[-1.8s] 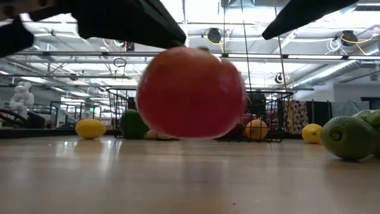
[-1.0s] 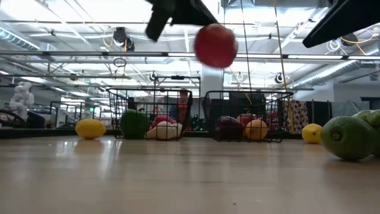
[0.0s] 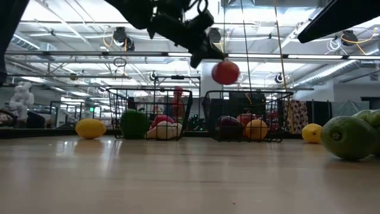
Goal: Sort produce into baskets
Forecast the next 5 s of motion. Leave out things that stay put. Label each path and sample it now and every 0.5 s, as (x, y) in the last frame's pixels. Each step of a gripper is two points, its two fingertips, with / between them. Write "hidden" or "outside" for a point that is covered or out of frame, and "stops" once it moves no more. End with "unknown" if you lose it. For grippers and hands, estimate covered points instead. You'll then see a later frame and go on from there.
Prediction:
red tomato: (226, 73) (228, 97) (230, 117) (231, 123) stops
robot's left gripper: (223, 56)/(223, 56) (231, 87)/(231, 87) (233, 94)/(233, 95) (232, 90)/(231, 91) (210, 40)/(210, 41) (125, 66)/(125, 66) (76, 100)/(77, 101) (77, 94)/(76, 103) (84, 92)/(92, 96) (92, 101)/(97, 106) (89, 111)/(92, 118)
robot's right gripper: (308, 36)/(300, 40) (321, 33)/(310, 38) (320, 33)/(309, 38) (320, 33)/(309, 38) (314, 48)/(307, 50) (310, 59)/(304, 59) (296, 49)/(291, 47) (301, 51)/(295, 49) (312, 60)/(303, 58) (317, 58)/(306, 57) (321, 61)/(309, 59)

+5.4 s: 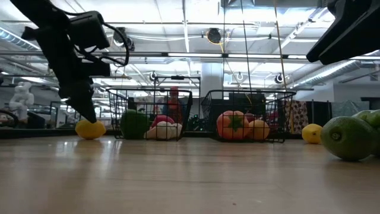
yellow lemon: (90, 129) (90, 129) (88, 129) (85, 130) (81, 129) (76, 118) (88, 84) hidden hidden hidden hidden
robot's left gripper: (94, 116)/(94, 121) (93, 121)/(93, 124) (91, 130)/(91, 133) (88, 132)/(88, 134) (86, 133)/(85, 134) (80, 120)/(80, 121) (93, 92)/(94, 90) (128, 34)/(124, 20) outside outside outside
robot's right gripper: (321, 61)/(309, 59) (330, 58)/(315, 57) (334, 59)/(318, 59) (336, 58)/(320, 58) (336, 58)/(320, 58) (336, 58)/(319, 58) (335, 58)/(319, 57) (265, 12)/(269, 11) (174, 47)/(177, 46) (147, 79)/(150, 80) (148, 89)/(150, 88)

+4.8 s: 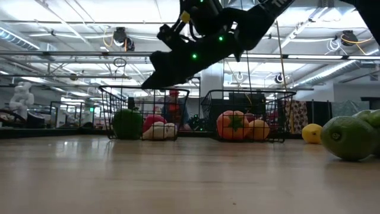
yellow lemon: hidden hidden hidden hidden (225, 52) (224, 73) (223, 105) (223, 110) stops
robot's left gripper: outside outside outside outside (210, 31)/(220, 24) (230, 76)/(241, 74) (222, 86)/(236, 85) (223, 70)/(237, 68) (183, 53)/(191, 50) (152, 49)/(155, 48) (135, 50)/(135, 47)
robot's right gripper: (144, 86)/(146, 86) (147, 86)/(149, 86) (162, 69)/(163, 69) (251, 27)/(250, 28) (268, 5)/(267, 6) (270, 11)/(269, 12) (269, 7)/(268, 9) (272, 10)/(271, 12) (283, 45)/(283, 46) (306, 94)/(307, 94) (329, 72)/(318, 82)

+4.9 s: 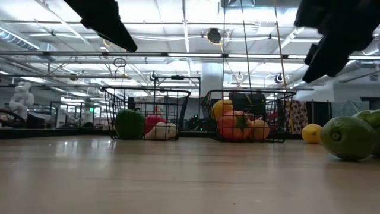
green avocado: (349, 138) (349, 138) (353, 138) (374, 140) (378, 139) (378, 139) (374, 132) (293, 73) (238, 61) hidden hidden
light green vegetable: (370, 131) (370, 131) (373, 132) (375, 136) hidden hidden hidden (376, 139) stops
robot's right gripper: (310, 75)/(305, 81) outside/(349, 110) (371, 134)/(326, 128) outside/(333, 135) outside/(363, 136) outside/(378, 142) outside (283, 82)/(271, 76) (232, 67)/(232, 57) (232, 92)/(238, 88) (233, 103)/(240, 99)

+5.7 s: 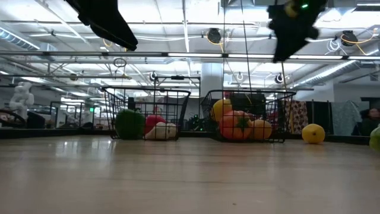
light green vegetable: (376, 139) (376, 139) (376, 139) (376, 139) (376, 139) (376, 139) (371, 126) (261, 31) (202, 33) (172, 64) (163, 98)
robot's left gripper: (136, 48)/(137, 43) (143, 41)/(145, 33) (147, 37)/(150, 28) (147, 38)/(149, 29) (147, 38)/(148, 29) (147, 38)/(148, 29) (147, 38)/(148, 29) (147, 38)/(149, 30) (134, 51)/(137, 48) (120, 57)/(121, 54) (117, 57)/(116, 53)
robot's right gripper: (272, 63)/(279, 62) (315, 45)/(310, 50) outside outside/(361, 113) outside/(364, 138) outside/(373, 141) outside/(370, 133) (240, 20)/(232, 11) outside (156, 60)/(162, 63) (152, 85)/(158, 86)

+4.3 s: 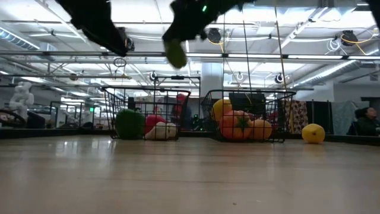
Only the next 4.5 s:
light green vegetable: (175, 53) (166, 87) (163, 107) (162, 120) (159, 122) stops
robot's left gripper: (127, 55)/(128, 51) (117, 58)/(117, 54) (117, 57)/(117, 53) (117, 57)/(117, 53) (117, 57)/(116, 53) (120, 53)/(120, 48) (126, 47)/(126, 41) (131, 43)/(130, 36) (119, 54)/(119, 52) (99, 77)/(102, 80)
robot's right gripper: (164, 38)/(170, 41) (151, 82)/(158, 84) (152, 93)/(159, 94) (152, 94)/(163, 96) (173, 65)/(180, 69) (264, 34)/(270, 33) (280, 71)/(287, 65) (289, 94)/(299, 91) (308, 111)/(324, 106) (310, 113)/(324, 107)

